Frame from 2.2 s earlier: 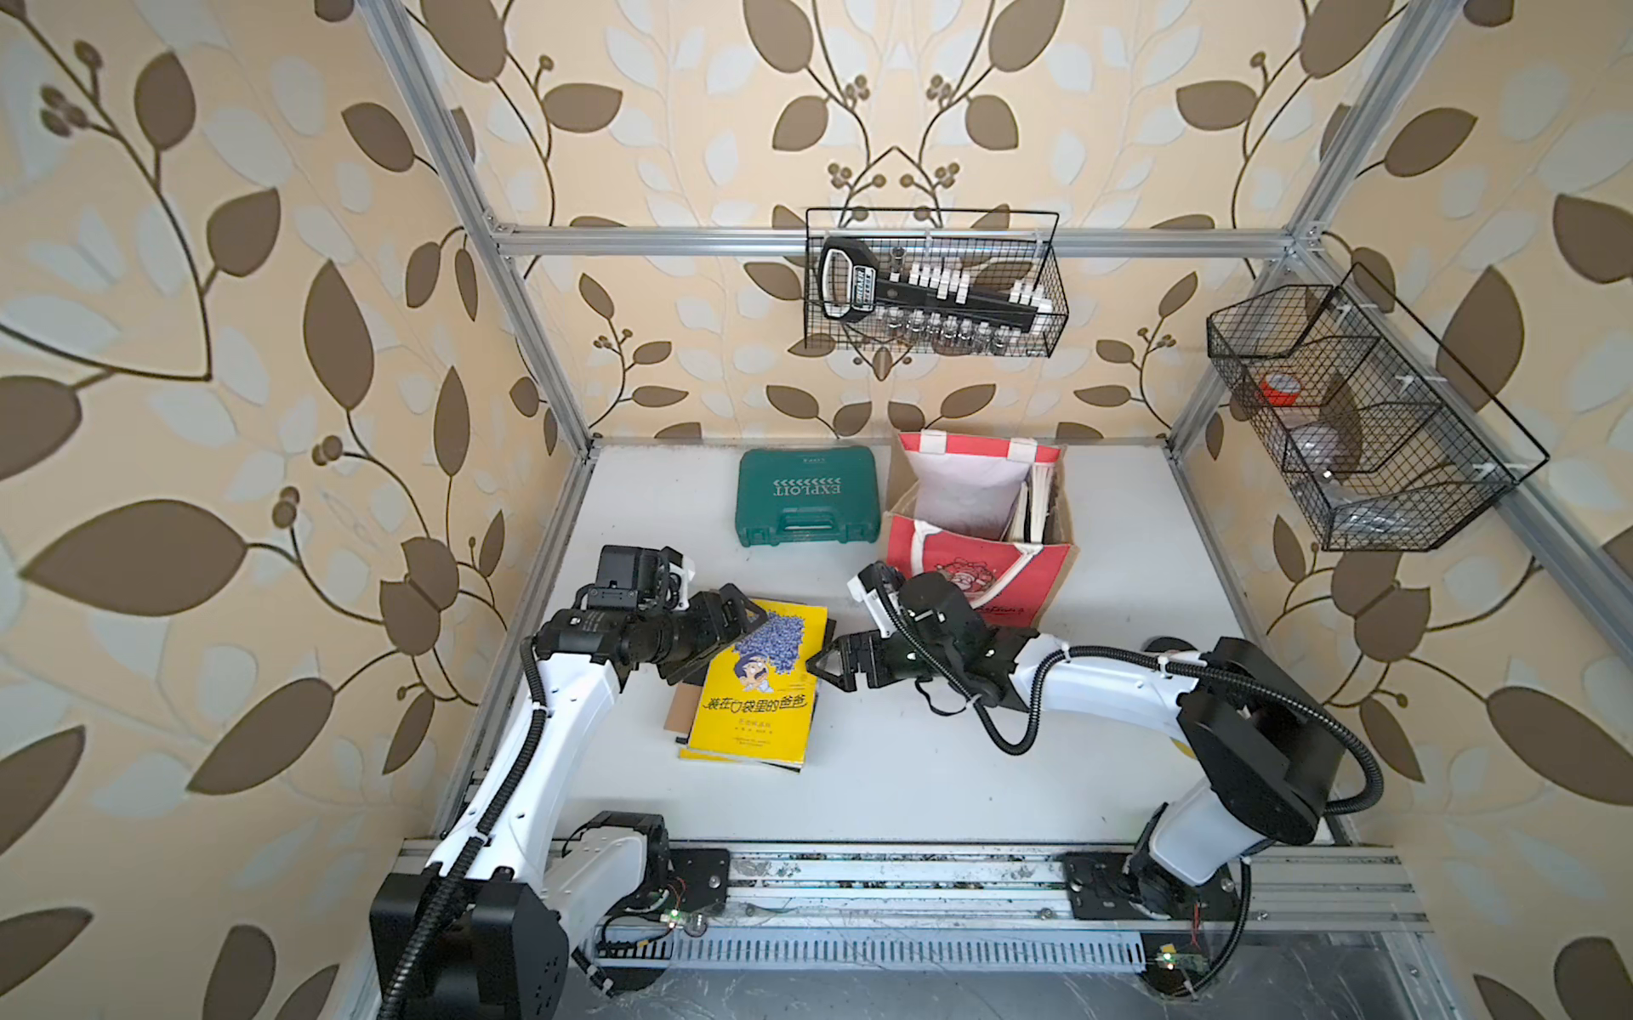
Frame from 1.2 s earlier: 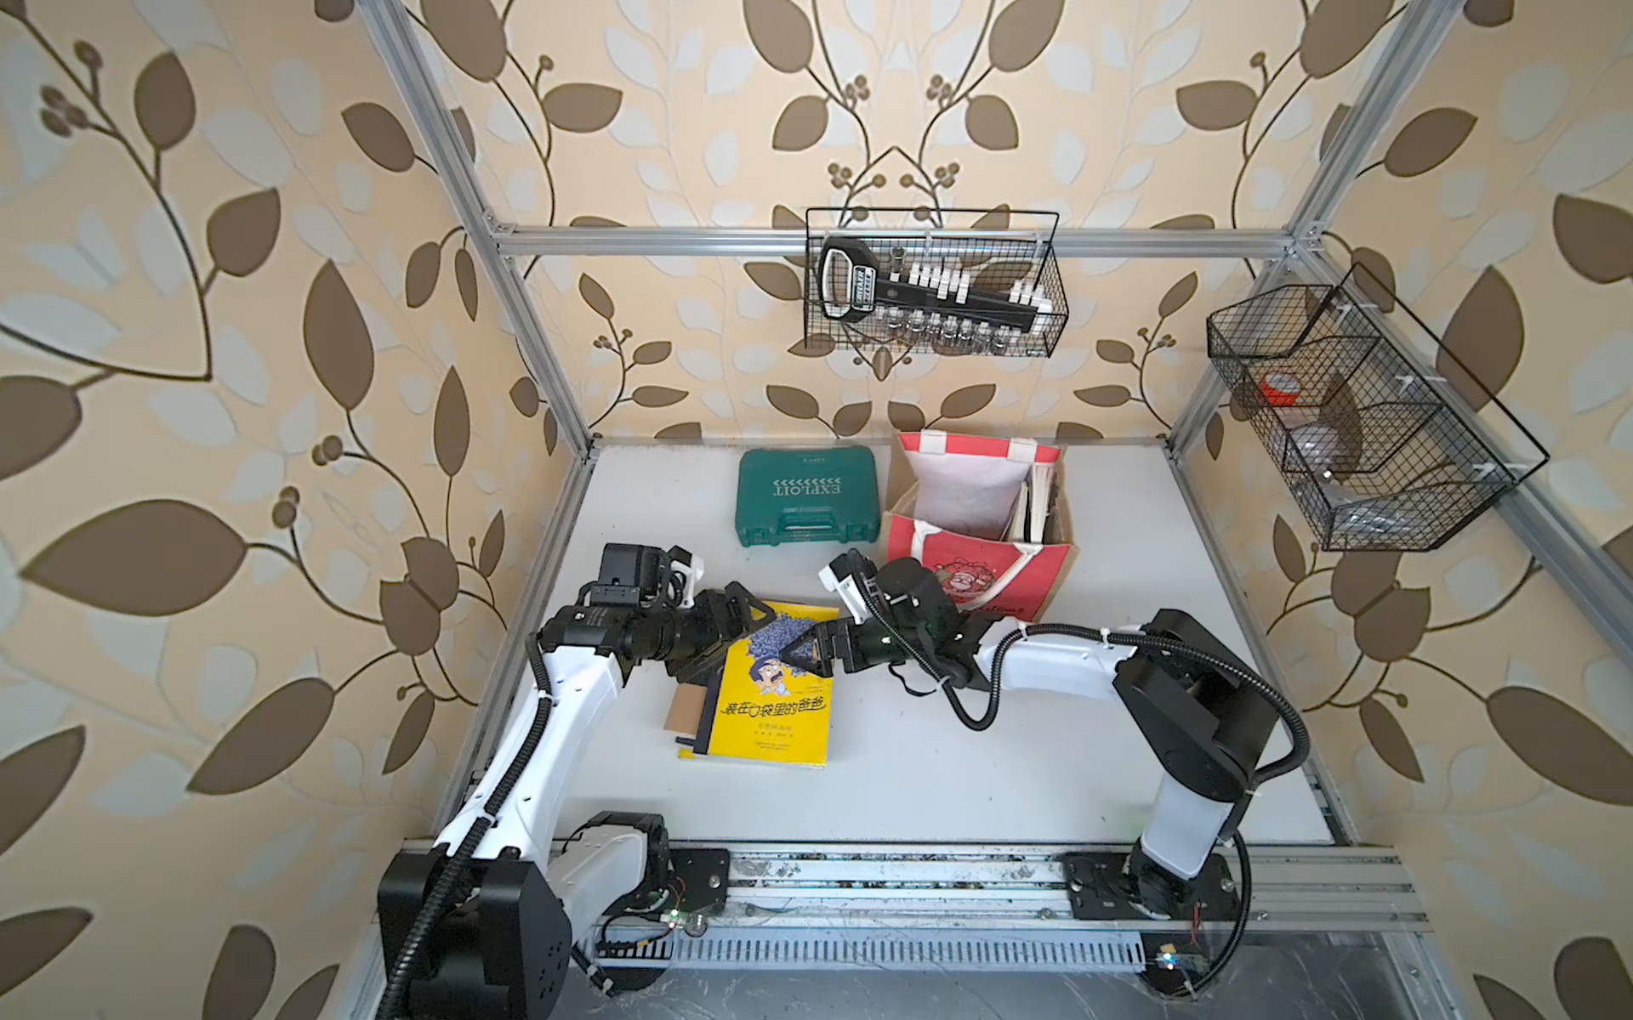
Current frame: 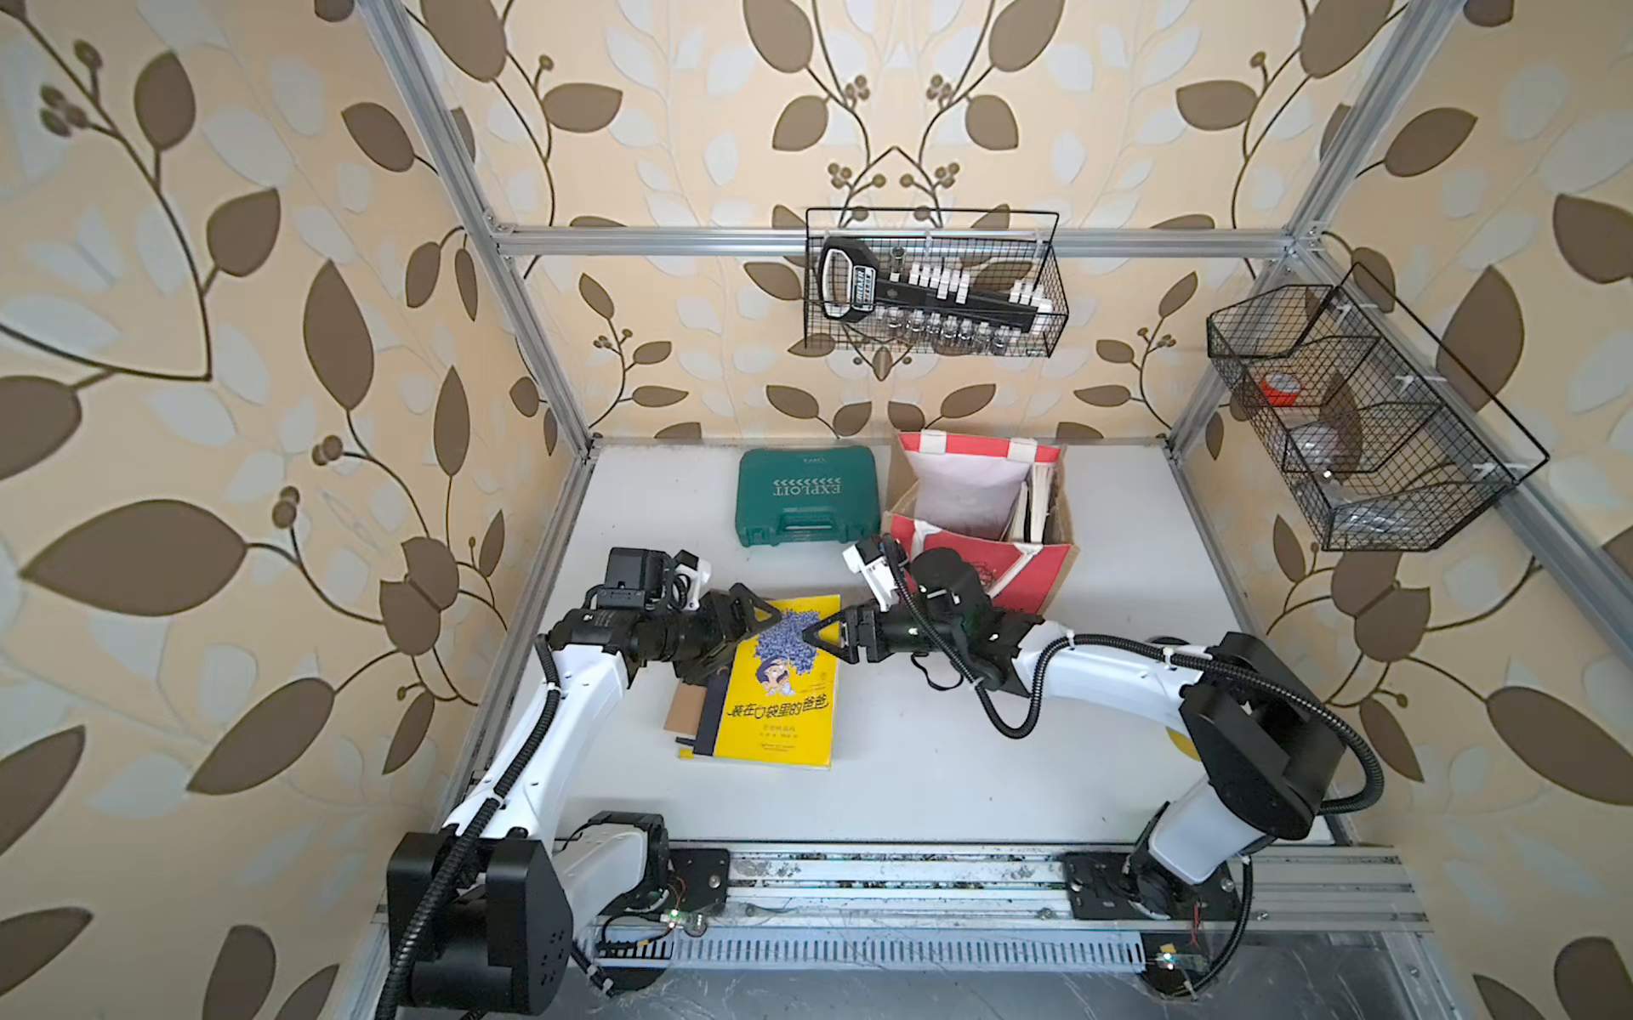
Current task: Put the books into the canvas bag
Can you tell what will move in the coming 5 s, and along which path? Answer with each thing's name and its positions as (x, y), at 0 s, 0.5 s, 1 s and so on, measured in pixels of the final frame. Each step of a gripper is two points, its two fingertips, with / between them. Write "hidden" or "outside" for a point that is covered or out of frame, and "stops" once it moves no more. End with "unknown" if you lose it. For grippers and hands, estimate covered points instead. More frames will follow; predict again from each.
yellow illustrated book: (778, 681) (781, 684) (791, 673) (826, 624) (852, 597) (852, 626) (851, 634) (851, 630) (856, 631) (888, 583) (991, 440)
robot's left gripper: (737, 652)/(780, 617) (740, 648)/(780, 613) (748, 643)/(784, 607) (803, 622)/(827, 601) (824, 606)/(837, 598) (822, 628)/(834, 624) (823, 627)/(834, 624) (825, 625)/(834, 624) (826, 627)/(833, 629) (826, 618)/(843, 621) (789, 620)/(831, 614)
robot's right gripper: (805, 635)/(827, 627) (811, 635)/(821, 631) (821, 615)/(824, 614) (877, 559)/(880, 559) (918, 545)/(924, 545) (935, 588)/(933, 572) (924, 616)/(928, 597) (924, 599)/(938, 578) (920, 613)/(921, 590) (943, 583)/(944, 580) (1073, 424)/(1077, 424)

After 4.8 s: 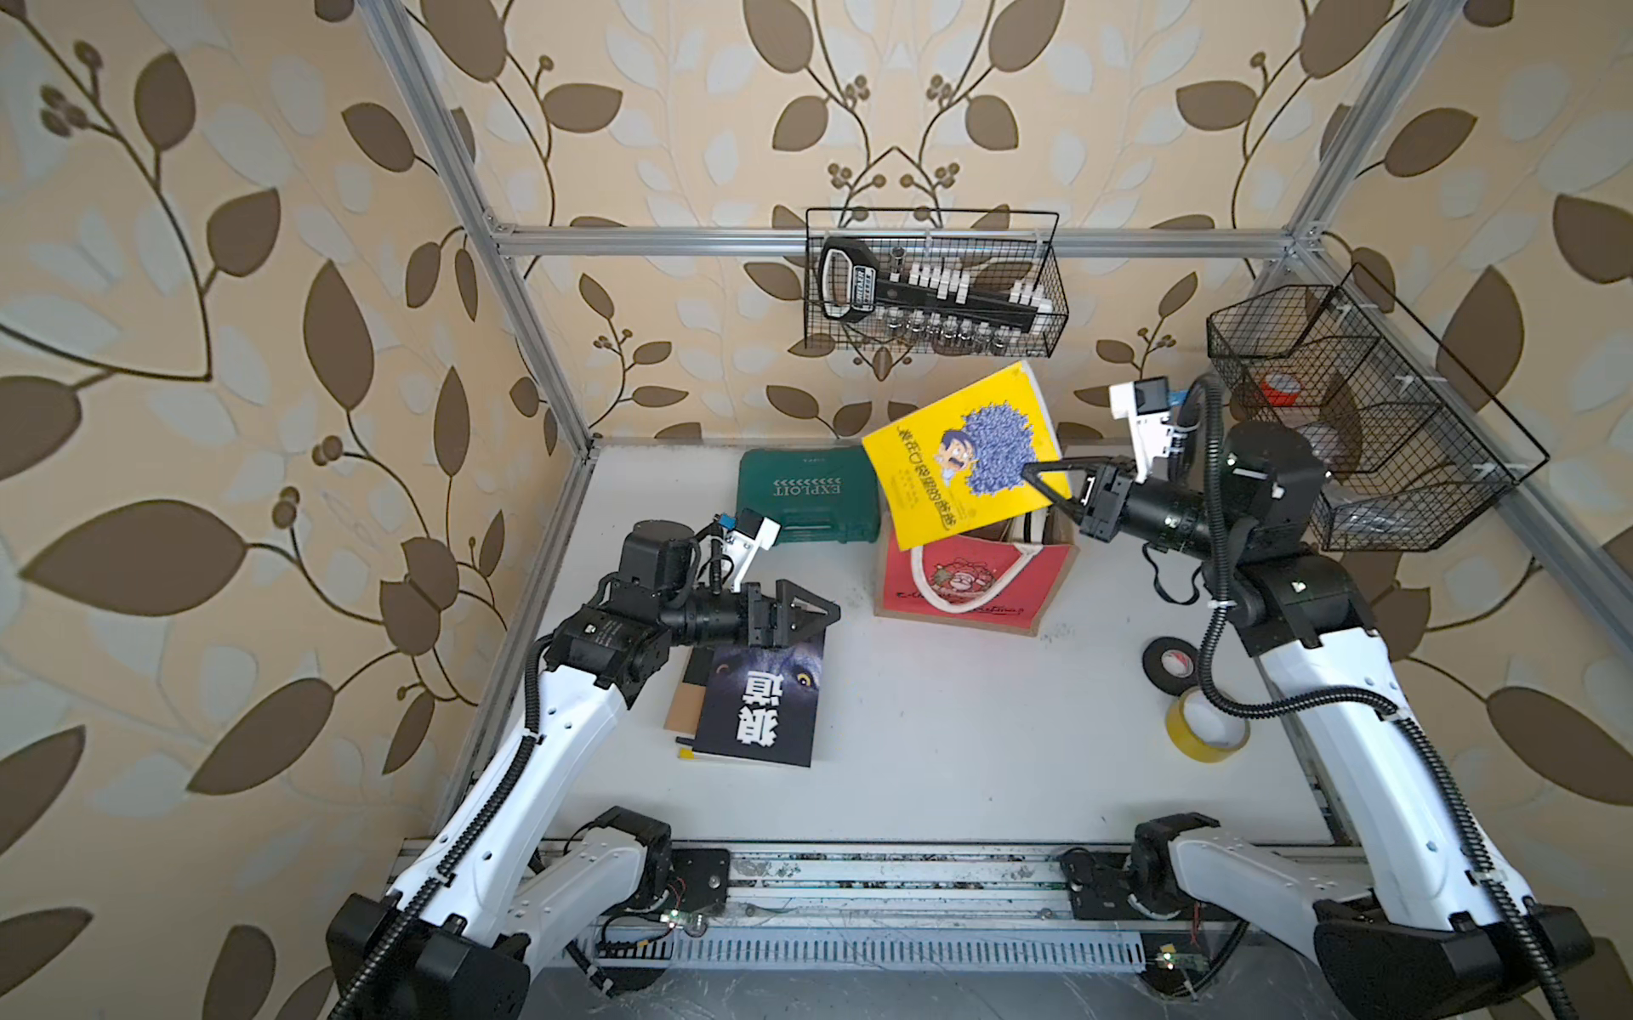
yellow illustrated book: (964, 456) (1031, 416) (1028, 472) (1011, 490) (1000, 502) (998, 510) hidden hidden hidden hidden hidden
robot's left gripper: (803, 615)/(837, 612) (774, 628)/(822, 623) (771, 631)/(820, 626) (770, 630)/(819, 626) (770, 630)/(820, 626) (770, 630)/(820, 626) (770, 631)/(820, 626) (756, 627)/(810, 619) (707, 639)/(767, 615) (709, 665)/(766, 634) (719, 667)/(774, 635)
robot's right gripper: (1024, 470)/(1026, 469) (1076, 426)/(1081, 427) (1062, 479)/(1067, 481) (1027, 504)/(1034, 505) (1017, 500)/(1024, 501) (1009, 500)/(1022, 502) (1010, 483)/(1040, 487) (938, 482)/(1001, 467) (836, 645)/(879, 613) (813, 663)/(855, 649) (802, 639)/(836, 634)

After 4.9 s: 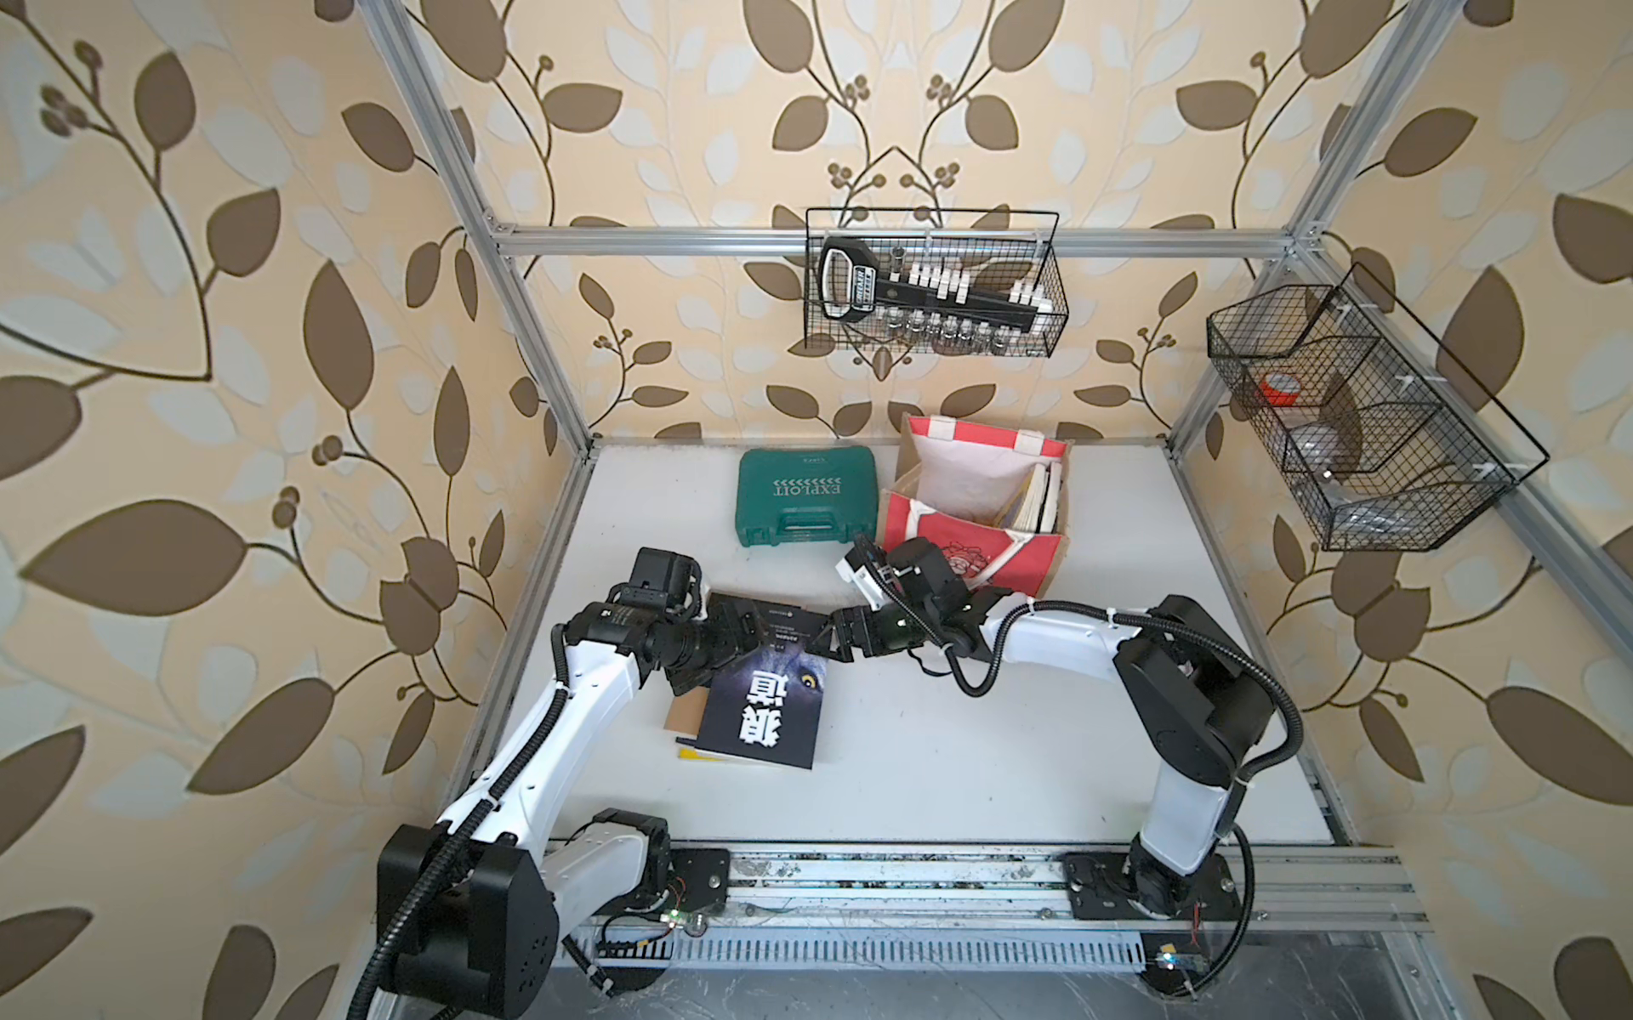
dark wolf-cover book: (766, 683) (768, 683) (767, 693) (792, 699) (870, 647) (870, 640) (876, 626) (874, 640) (867, 666) (867, 671) (898, 600)
robot's left gripper: (718, 668)/(773, 636) (722, 662)/(774, 629) (730, 652)/(779, 618) (742, 642)/(788, 608) (753, 633)/(795, 601) (806, 621)/(831, 601) (855, 614)/(868, 609) (851, 634)/(853, 635) (848, 662)/(850, 664) (849, 664)/(851, 666) (829, 645)/(857, 662)
robot's right gripper: (806, 646)/(843, 641) (808, 615)/(824, 615) (812, 620)/(821, 619) (817, 621)/(819, 620) (871, 551)/(874, 550) (875, 543)/(878, 542) (894, 516)/(894, 515) (913, 533)/(912, 530) (933, 612)/(929, 598) (918, 630)/(916, 624) (918, 591)/(919, 588)

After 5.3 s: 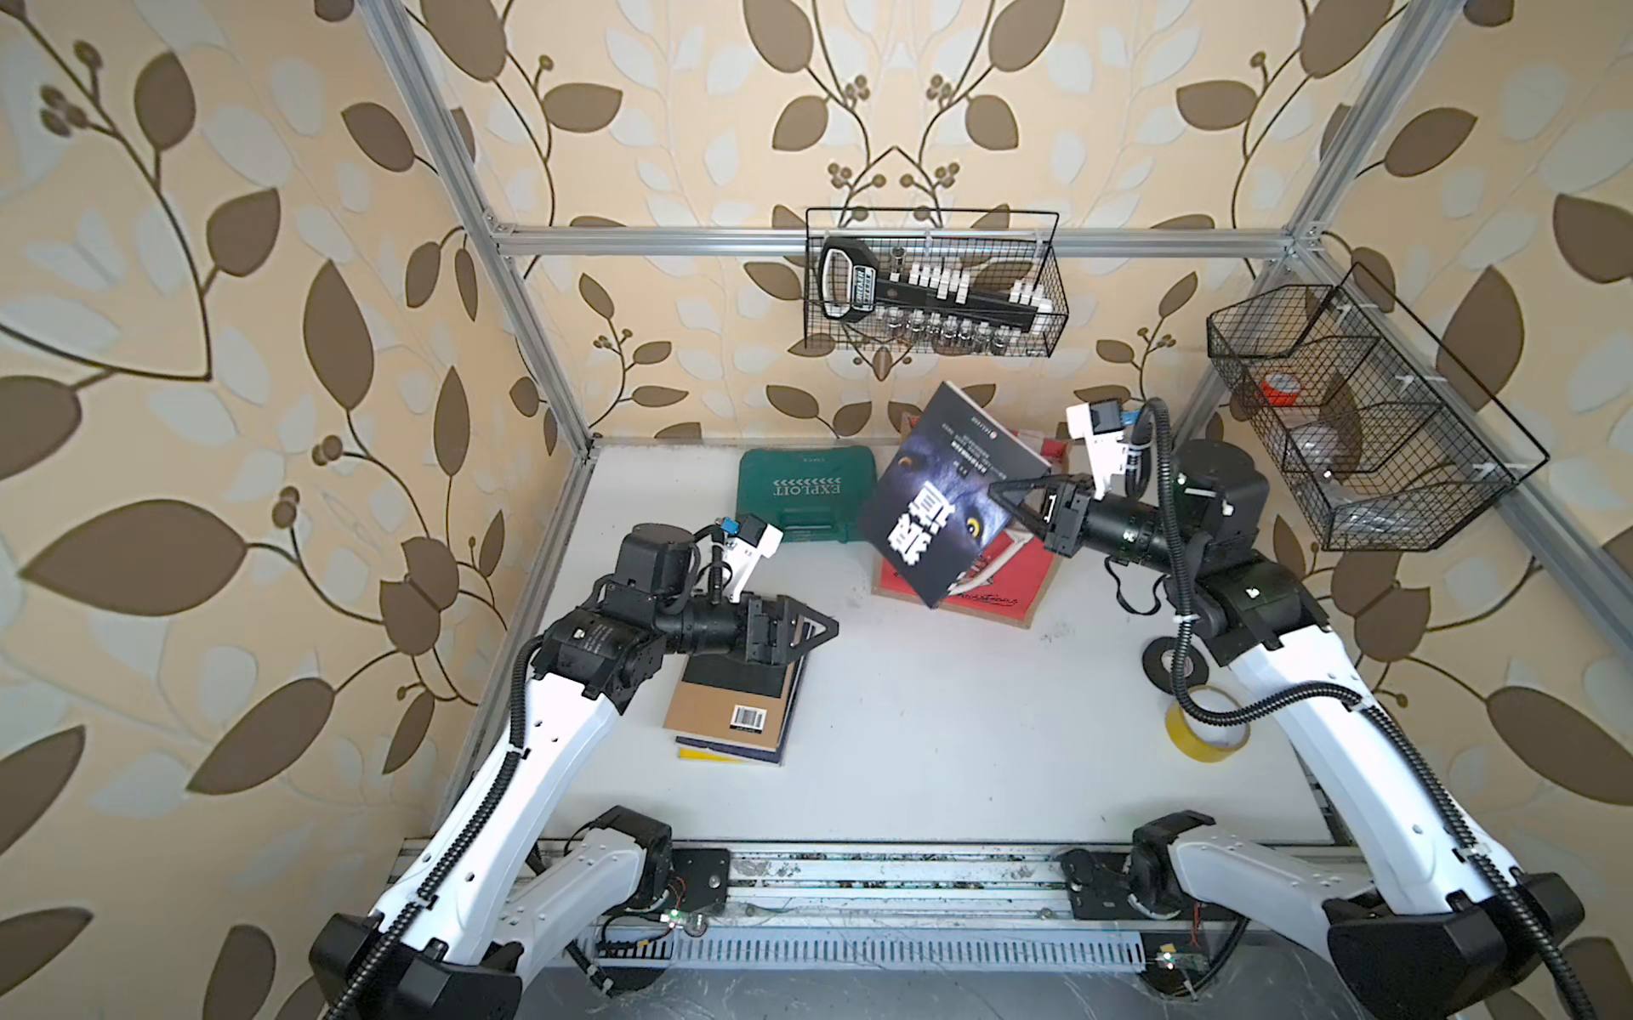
dark wolf-cover book: (952, 492) (1050, 426) (1044, 436) (1031, 451) (1031, 469) (1028, 472) (1018, 490) (1011, 505) stops
robot's left gripper: (796, 621)/(836, 628) (783, 612)/(824, 611) (781, 611)/(823, 610) (781, 611)/(823, 610) (781, 611)/(823, 610) (782, 611)/(824, 610) (782, 611)/(824, 610) (782, 611)/(824, 610) (771, 610)/(818, 605) (690, 637)/(741, 601) (683, 659)/(731, 617)
robot's right gripper: (990, 489)/(993, 488) (1084, 424)/(1090, 426) (1057, 439)/(1064, 441) (1041, 457)/(1048, 459) (1037, 476)/(1045, 478) (1034, 479)/(1041, 482) (1030, 484)/(1042, 489) (1044, 464)/(1074, 476) (952, 480)/(1008, 475) (811, 609)/(856, 576) (786, 657)/(829, 636)

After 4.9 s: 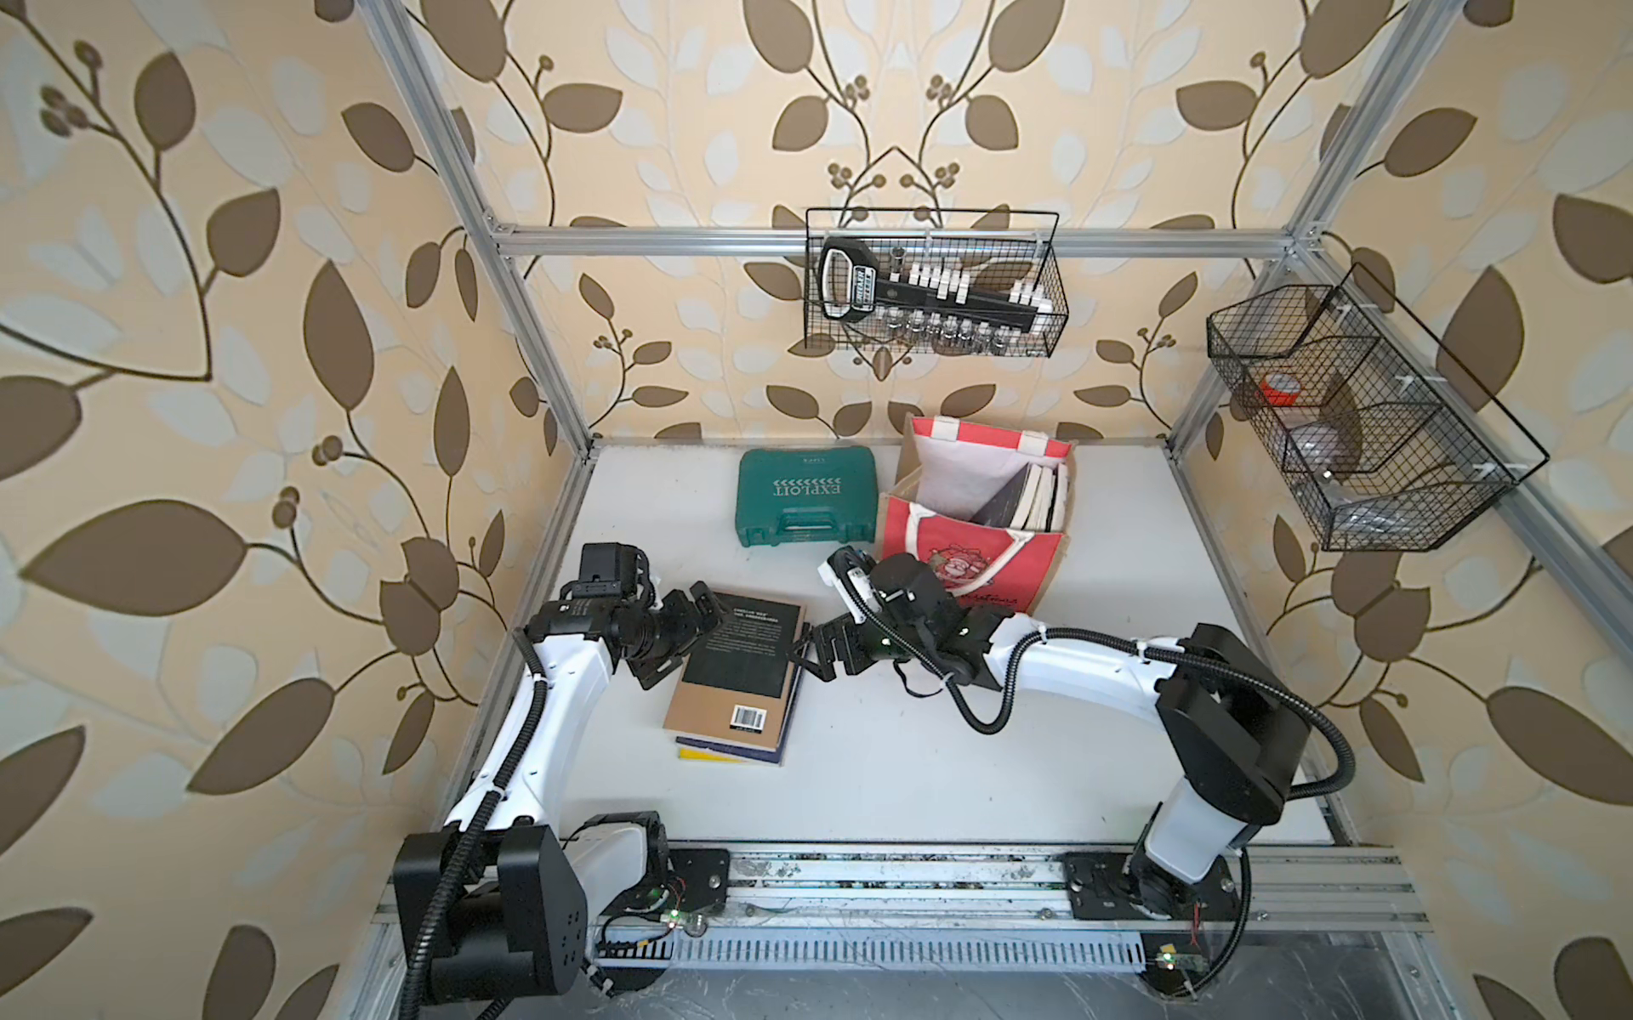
black and tan book: (735, 673) (745, 673) (759, 673) (771, 678) (783, 686) (811, 639) (833, 601) (859, 576) (868, 568) stops
robot's left gripper: (683, 658)/(732, 615) (698, 658)/(742, 615) (712, 661)/(752, 617) (715, 659)/(753, 614) (725, 654)/(760, 610) (752, 628)/(779, 592) (794, 629)/(824, 609) (818, 621)/(843, 613) (831, 611)/(848, 610) stops
robot's right gripper: (789, 653)/(832, 631) (784, 653)/(823, 638) (795, 639)/(828, 636) (791, 620)/(805, 620) (798, 612)/(800, 612) (831, 576)/(834, 575) (866, 534)/(868, 533) (895, 506)/(895, 505) (912, 496)/(910, 496) (919, 486)/(915, 486) (944, 480)/(941, 481)

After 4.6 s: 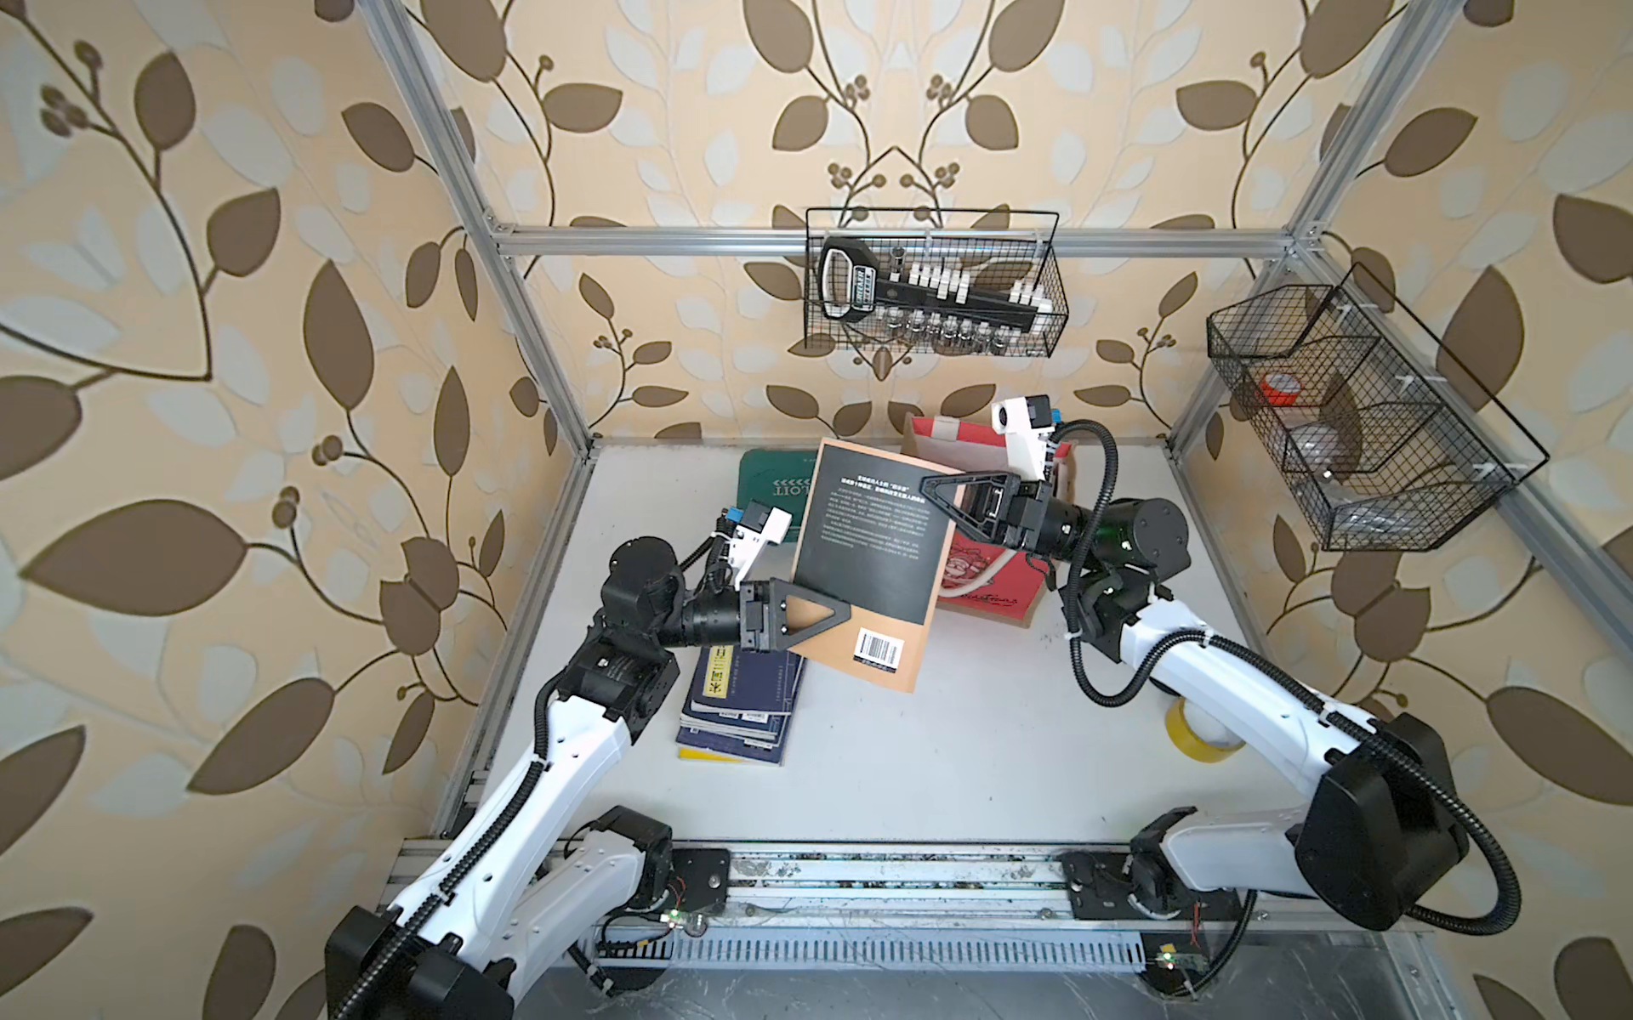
black and tan book: (873, 564) (880, 561) (888, 558) (898, 570) (906, 595) (911, 612) (911, 617) (906, 607) (908, 545) (957, 462) (1013, 425)
robot's left gripper: (843, 610)/(848, 610) (840, 612)/(844, 616) (840, 612)/(844, 615) (842, 618)/(843, 619) (841, 644)/(843, 645) (843, 656)/(845, 658) (844, 663)/(845, 665) (833, 653)/(852, 669) (806, 631)/(843, 641) (769, 616)/(819, 613) (763, 617)/(814, 611)
robot's right gripper: (923, 483)/(919, 483) (945, 481)/(942, 482) (937, 490)/(935, 490) (954, 493)/(952, 492) (963, 550)/(957, 543) (955, 599)/(950, 591) (954, 598)/(952, 595) (949, 589)/(947, 586) (950, 539)/(951, 536) (981, 459)/(986, 459) (1026, 428)/(1033, 430)

